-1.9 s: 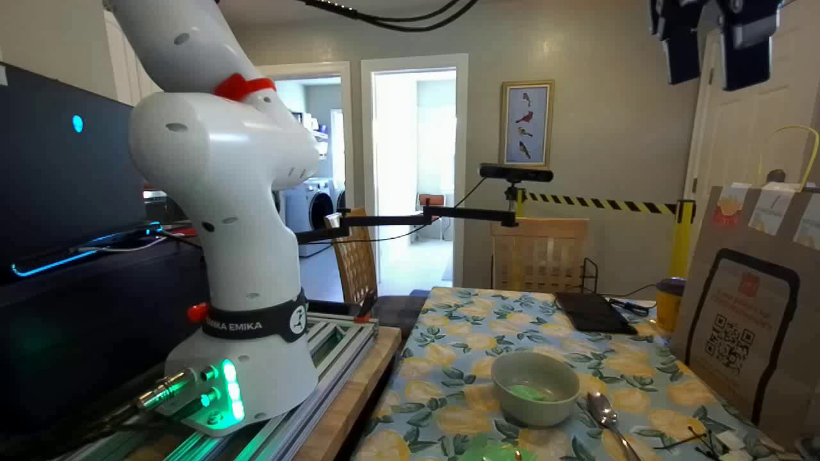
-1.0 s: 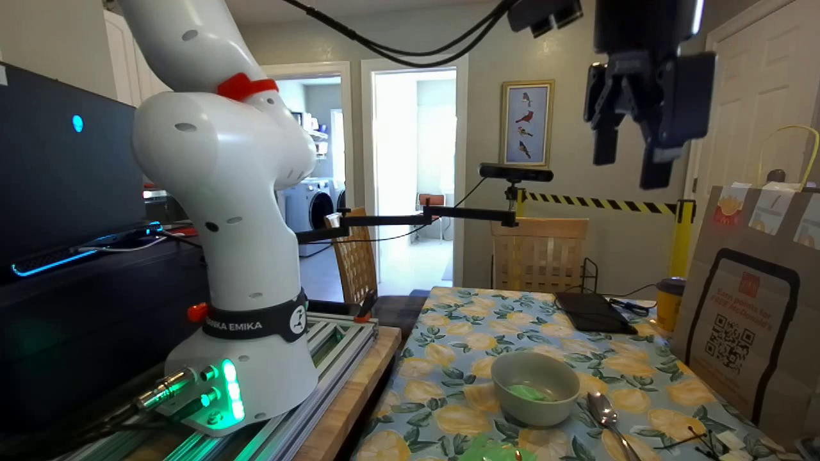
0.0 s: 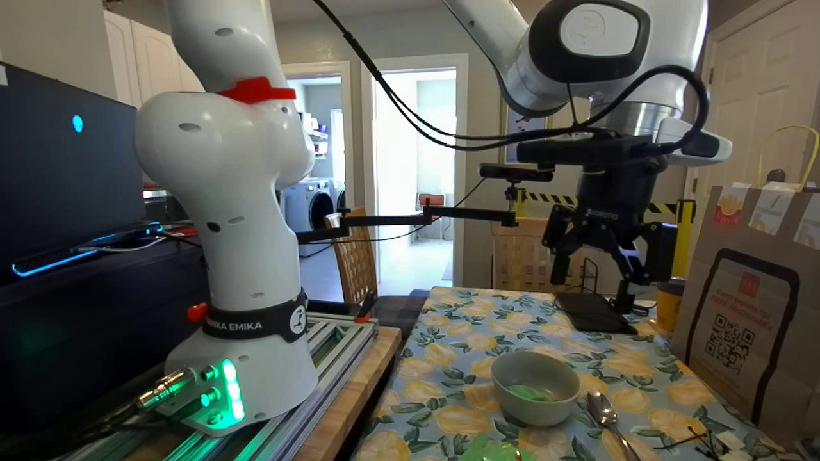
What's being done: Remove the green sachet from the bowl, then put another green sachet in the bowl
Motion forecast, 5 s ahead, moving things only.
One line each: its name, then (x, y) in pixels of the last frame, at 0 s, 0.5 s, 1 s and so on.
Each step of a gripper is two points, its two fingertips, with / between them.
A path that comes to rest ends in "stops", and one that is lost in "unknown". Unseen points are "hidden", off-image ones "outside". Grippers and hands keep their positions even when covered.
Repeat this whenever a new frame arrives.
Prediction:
gripper: (618, 311)/(558, 285) (616, 329)/(561, 300) (629, 325)/(577, 292) (631, 337)/(585, 302) (578, 352)/(546, 317) (552, 370)/(524, 334) (549, 373)/(521, 336) (547, 387)/(520, 350) (538, 399)/(513, 362) (534, 407)/(509, 373) (530, 408)/(516, 391)

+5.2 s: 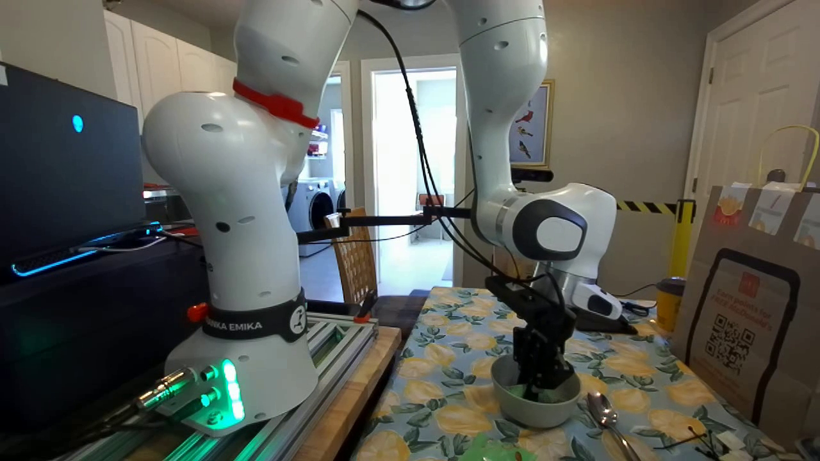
green sachet: (530, 396) (545, 386) (559, 377) (572, 391) (574, 431) (553, 453) (541, 453) (544, 454) stops
gripper: (529, 403)/(521, 393) (534, 365)/(531, 362) (544, 352)/(542, 349) (560, 388)/(559, 383) (554, 433)/(553, 412) (547, 453)/(548, 403) outside/(506, 412) outside outside outside outside

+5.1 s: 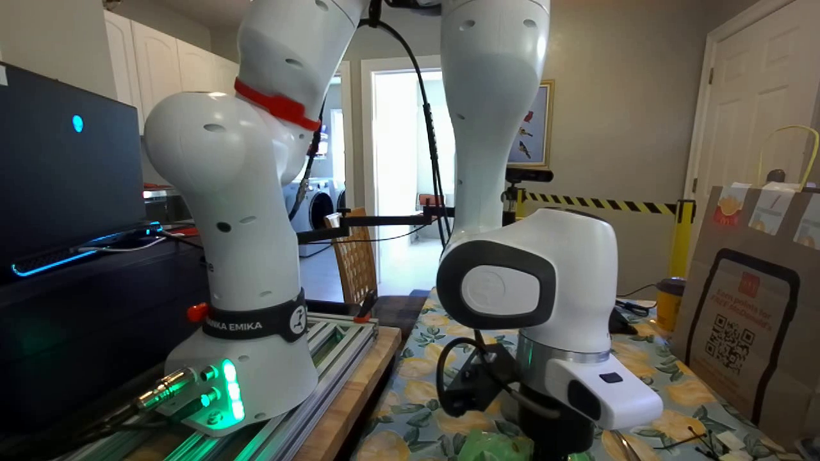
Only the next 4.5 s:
green sachet: hidden hidden hidden (592, 406) (580, 377) (557, 345) (538, 397) stops
gripper: outside outside outside (607, 452)/(607, 451) (602, 366)/(602, 366) (568, 327)/(568, 327) (554, 337)/(549, 328) (574, 350)/(559, 324) (554, 358)/(543, 327) (560, 339)/(548, 311)

